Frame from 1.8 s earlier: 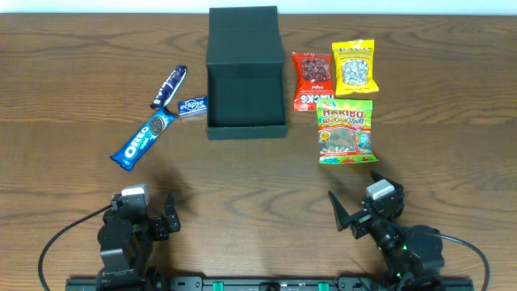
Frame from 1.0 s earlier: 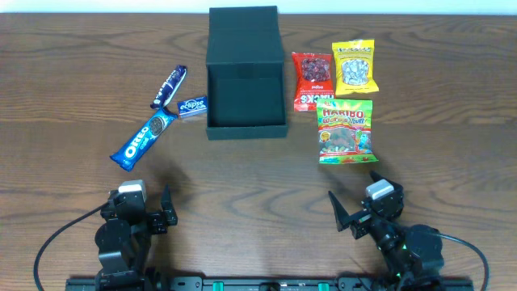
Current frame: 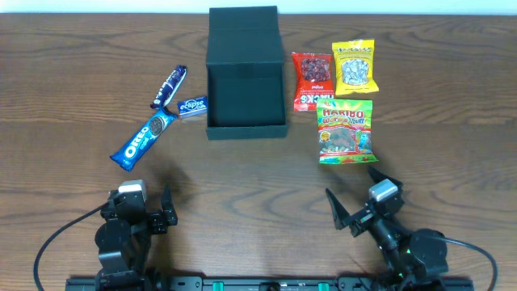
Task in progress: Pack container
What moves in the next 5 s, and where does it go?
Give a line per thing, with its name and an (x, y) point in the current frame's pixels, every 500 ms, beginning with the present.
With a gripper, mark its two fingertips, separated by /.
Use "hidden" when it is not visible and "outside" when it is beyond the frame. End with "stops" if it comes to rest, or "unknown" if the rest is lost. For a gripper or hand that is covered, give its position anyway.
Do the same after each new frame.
dark green box with hinged lid: (246, 74) (246, 74) (246, 74) (246, 74) (246, 74) (246, 74) (246, 74) (246, 74) (251, 76) (253, 77) (258, 79)
green Haribo bag: (346, 131) (346, 131) (346, 131) (346, 131) (346, 131) (346, 131) (297, 94) (258, 70) (264, 94) (266, 101) (271, 105)
right gripper: (326, 188)/(369, 167) (324, 163)/(365, 145) (322, 137)/(362, 124) (321, 118)/(358, 108) (327, 124)/(355, 116) (333, 131)/(352, 124) (289, 103)/(307, 94) (250, 81)/(267, 73) (251, 98)/(268, 90) (251, 107)/(268, 98) (254, 112)/(271, 102)

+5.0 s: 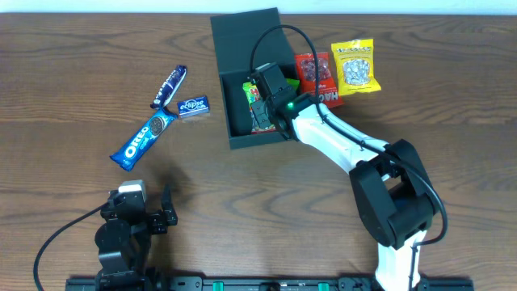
left gripper: (111, 191)/(167, 184) (111, 191)/(167, 184) (111, 191)/(167, 184) (111, 191)/(167, 184) (111, 191)/(167, 184) (111, 183)/(168, 174) (117, 161)/(168, 156) (126, 132)/(167, 138) (135, 109)/(166, 124) (139, 116)/(166, 129) (142, 124)/(163, 131)
right gripper: (254, 112)/(271, 102) (255, 95)/(277, 84) (313, 73)/(332, 58) (309, 90)/(322, 77) (305, 108)/(312, 95) (303, 95)/(308, 84) (304, 81)/(309, 71) stops

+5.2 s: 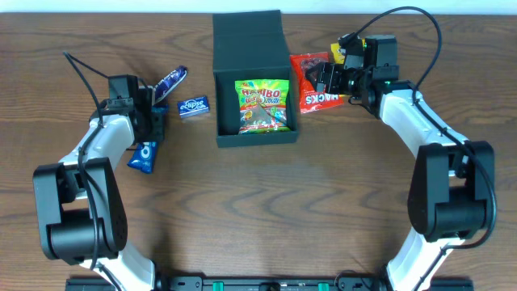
blue Oreo pack: (149, 138) (189, 112) (228, 85) (229, 93) (229, 101) (230, 103) (230, 105) stops
left gripper: (144, 126)/(162, 130) (181, 104)/(200, 108) (218, 82)/(237, 86) (219, 86)/(238, 89) (221, 89)/(239, 91) (221, 91)/(240, 93) (221, 92)/(240, 95) (222, 94)/(240, 96) (223, 93)/(242, 96) (236, 103)/(254, 108) (234, 105)/(252, 110)

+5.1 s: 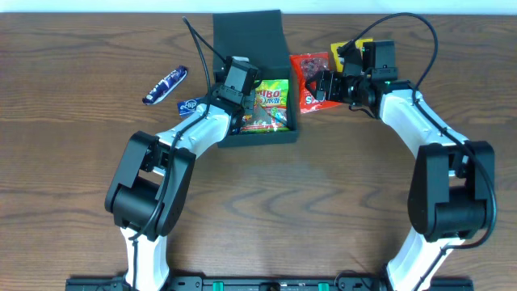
yellow Hacks candy bag: (355, 67) (355, 67) (355, 67) (355, 67) (356, 63) (320, 71) (282, 79) (257, 85) (260, 89) stops
left gripper: (234, 105)/(252, 110) (224, 84)/(245, 88) (193, 68)/(215, 71) (193, 70)/(215, 73) (196, 64)/(219, 66) (175, 53)/(194, 64) (152, 42)/(166, 62) (137, 35)/(147, 62) stops
right gripper: (307, 88)/(308, 79) (318, 80)/(320, 68) (347, 68)/(351, 49) (343, 83)/(355, 65) (346, 80)/(355, 69) (320, 84)/(326, 73) (292, 88)/(295, 78) (273, 92)/(275, 82) (274, 93)/(276, 84) (272, 94)/(275, 84) (273, 79)/(273, 65)

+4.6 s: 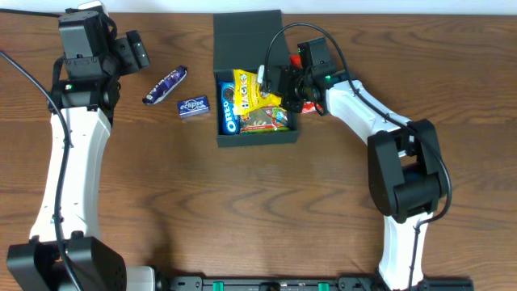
red Hacks candy bag: (316, 82) (316, 82) (316, 82) (315, 82) (314, 76) (307, 72) (265, 86) (263, 109) (266, 110) (265, 106) (267, 106)
right gripper: (271, 94)/(274, 84) (273, 73)/(272, 58) (287, 70)/(287, 54) (306, 80)/(308, 64) (311, 87)/(314, 73) (306, 82)/(309, 69) (273, 86)/(275, 77) (266, 105)/(268, 95) (263, 106)/(265, 95) (267, 110)/(265, 95) (278, 75)/(270, 60)

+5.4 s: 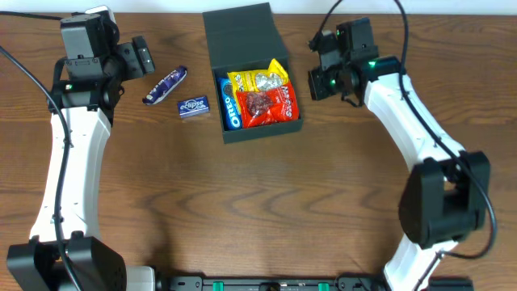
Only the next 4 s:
red Hacks candy bag: (267, 106) (263, 107) (257, 110) stops
purple chocolate bar: (166, 86) (166, 86) (166, 86) (166, 86) (166, 86) (166, 86) (165, 85) (161, 77) (191, 75)
left gripper: (144, 41)/(153, 70) (144, 41)/(153, 70) (147, 46)/(154, 74) (150, 58)/(160, 85) (153, 69)/(167, 96) (155, 77)/(170, 102) (158, 81)/(170, 98) (154, 78)/(167, 89) (184, 79)/(200, 88)
right gripper: (313, 96)/(310, 78) (297, 116)/(296, 99) (294, 118)/(294, 101) (297, 116)/(297, 102) (299, 113)/(301, 103) (300, 111)/(303, 103) (299, 106)/(302, 98) (305, 85)/(306, 76) (313, 69)/(311, 59)

